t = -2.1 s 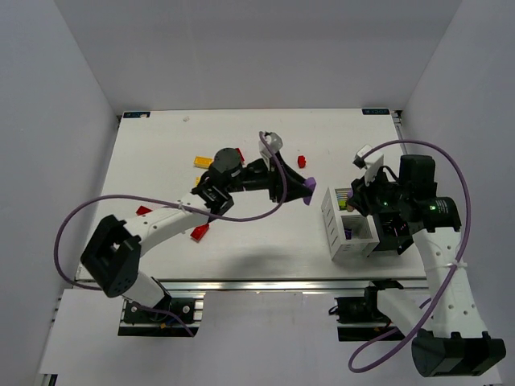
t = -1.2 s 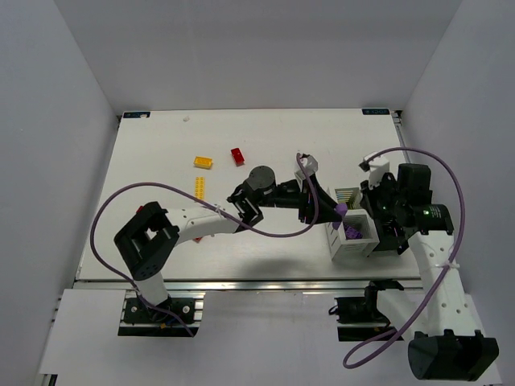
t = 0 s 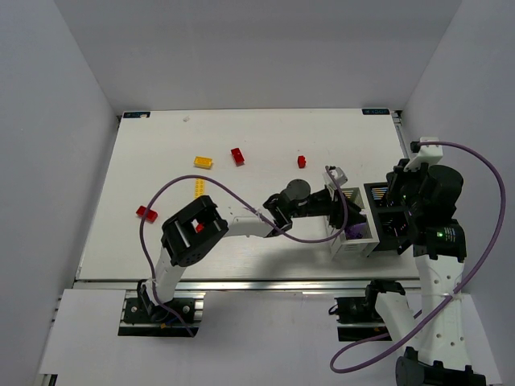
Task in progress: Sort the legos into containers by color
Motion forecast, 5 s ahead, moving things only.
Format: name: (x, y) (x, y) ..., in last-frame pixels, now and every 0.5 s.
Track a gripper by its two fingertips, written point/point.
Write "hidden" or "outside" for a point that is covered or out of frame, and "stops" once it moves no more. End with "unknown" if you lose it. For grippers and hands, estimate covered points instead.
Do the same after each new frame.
long red lego brick: (200, 232) (200, 232) (200, 232) (200, 231) (205, 228) (248, 204) (314, 176) (355, 174) (388, 182) (389, 183) hidden
robot's left gripper: (361, 209)/(366, 219) (338, 204)/(338, 204) (210, 188)/(238, 187) (185, 224)/(212, 223) (199, 228)/(208, 228) (244, 197)/(252, 199) (312, 173)/(316, 180) (363, 166)/(365, 175) (388, 177)/(392, 186) (387, 177)/(391, 186) (385, 180)/(389, 189)
robot's right gripper: (389, 173)/(389, 173) (378, 174)/(380, 173) (327, 199)/(339, 183) (322, 204)/(333, 184) (324, 204)/(336, 182) (345, 177)/(347, 176) (350, 162)/(364, 157) (404, 143)/(404, 143) (406, 146)/(406, 146) stops

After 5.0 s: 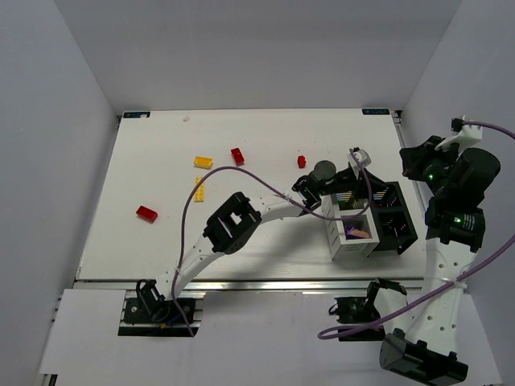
small red lego brick: (302, 162) hidden (302, 162) (302, 162) (302, 162) hidden hidden hidden (378, 202) (378, 203) hidden
robot's left gripper: (384, 182)/(386, 187) (311, 126)/(313, 127) (185, 165)/(213, 159) (127, 201)/(155, 185) (124, 203)/(151, 186) (134, 213)/(158, 199) (126, 225)/(146, 205) (128, 222)/(147, 202) (128, 221)/(147, 201) (134, 218)/(147, 207) (141, 220)/(157, 208)
robot's right gripper: (403, 149)/(403, 149) (375, 134)/(392, 130) (299, 157)/(319, 150) (292, 159)/(310, 153) (298, 163)/(303, 162) (333, 123)/(340, 119) (388, 171)/(396, 170) (379, 188)/(386, 187) (372, 193)/(389, 190) (353, 177)/(353, 177) (343, 191)/(343, 191)

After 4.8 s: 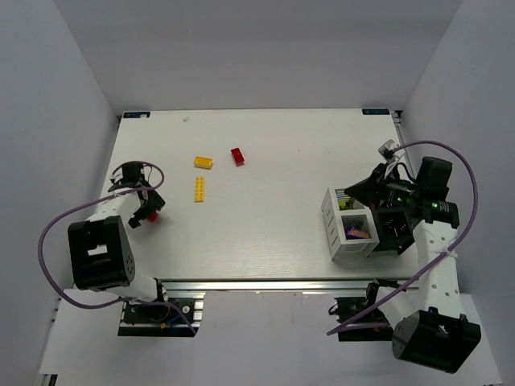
red lego brick: (149, 214) (150, 212) (218, 169) (331, 156) (375, 162) (386, 174) (391, 181) (386, 189) (385, 200) stops
robot's left gripper: (139, 223)/(157, 209) (145, 213)/(154, 207) (213, 171)/(220, 169) (332, 152)/(337, 158) (376, 160)/(380, 168) (391, 176)/(394, 185) (393, 180)/(396, 190) (386, 188)/(389, 197) (385, 184)/(390, 198) (383, 180)/(383, 180) (255, 127)/(273, 130)
robot's right gripper: (345, 189)/(345, 189) (343, 192)/(343, 192) (372, 177)/(372, 177) (419, 172)/(419, 172) (423, 175)/(423, 175) (423, 176)/(423, 176) (422, 177)/(422, 177) (421, 177)/(421, 177) (419, 177)/(419, 177) (385, 180)/(396, 177) (326, 168)/(332, 160)

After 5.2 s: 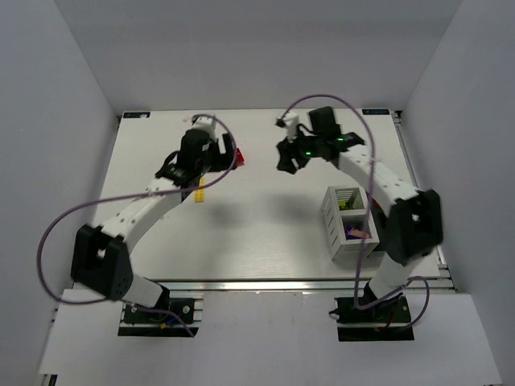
red lego brick: (237, 156) (237, 156) (237, 156) hidden (296, 125) (362, 157) (378, 186) (380, 195) hidden hidden hidden
robot's left gripper: (211, 157)/(237, 155) (152, 180)/(182, 174) (150, 181)/(181, 174) (154, 180)/(184, 175) (176, 194)/(203, 193) (179, 196)/(206, 194) (180, 194)/(207, 193) (180, 195)/(207, 194) (189, 198)/(206, 198) (194, 184)/(211, 185) (199, 185)/(208, 185)
robot's right gripper: (277, 168)/(286, 157) (233, 155)/(252, 146) (230, 161)/(247, 154) (236, 156)/(244, 153) (287, 111)/(295, 106) (367, 167)/(377, 164) (376, 193)/(387, 191) (378, 198)/(395, 196) (362, 177)/(362, 177) (349, 189)/(349, 189) (350, 189)/(350, 189)

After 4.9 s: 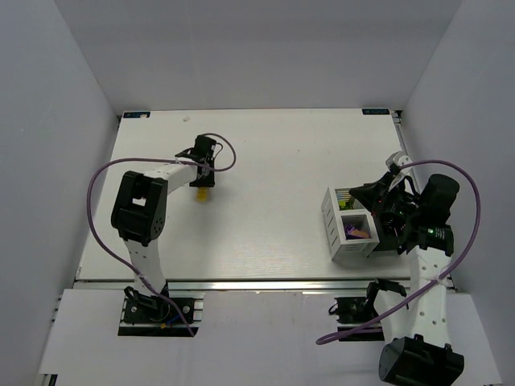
long yellow lego plate: (203, 187) (254, 170) (339, 177) (379, 195) (401, 214) (396, 228) (387, 233) stops
robot's left gripper: (198, 185)/(208, 185) (251, 164)/(259, 167) (343, 170)/(346, 176) (389, 186)/(391, 194) (403, 210)/(405, 218) (408, 204)/(412, 217) (382, 195)/(382, 195) (221, 141)/(244, 130) (200, 162)/(216, 146) (191, 169)/(204, 152) (199, 165)/(205, 158)
robot's right gripper: (350, 189)/(350, 189) (379, 176)/(379, 176) (410, 133)/(410, 133) (445, 119)/(445, 119) (428, 135)/(428, 135) (422, 141)/(422, 141) (410, 146)/(410, 146) (364, 179)/(373, 174) (361, 182)/(368, 179) stops

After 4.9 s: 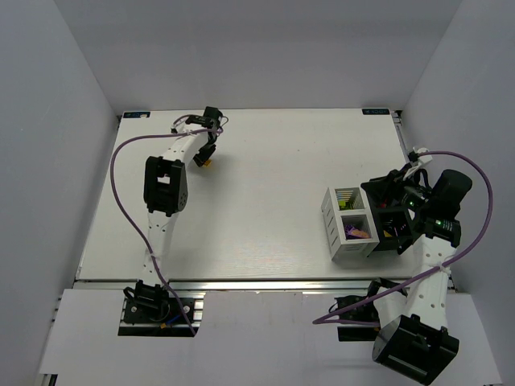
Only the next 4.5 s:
yellow lego brick: (204, 162) (242, 158) (309, 163) (359, 180) hidden hidden hidden hidden hidden hidden
robot's left gripper: (199, 164)/(203, 158) (242, 159)/(249, 155) (319, 172)/(318, 174) (370, 186)/(369, 191) (390, 200)/(391, 206) (395, 199)/(398, 206) (396, 207)/(397, 214) (398, 213)/(398, 220) (396, 209)/(398, 217) (397, 207)/(399, 217)
robot's right gripper: (362, 183)/(370, 179) (363, 183)/(371, 180) (372, 178)/(382, 175) (379, 165)/(390, 160) (363, 186)/(373, 178) (360, 192)/(369, 185) (360, 193)/(369, 185) (358, 196)/(367, 188) stops

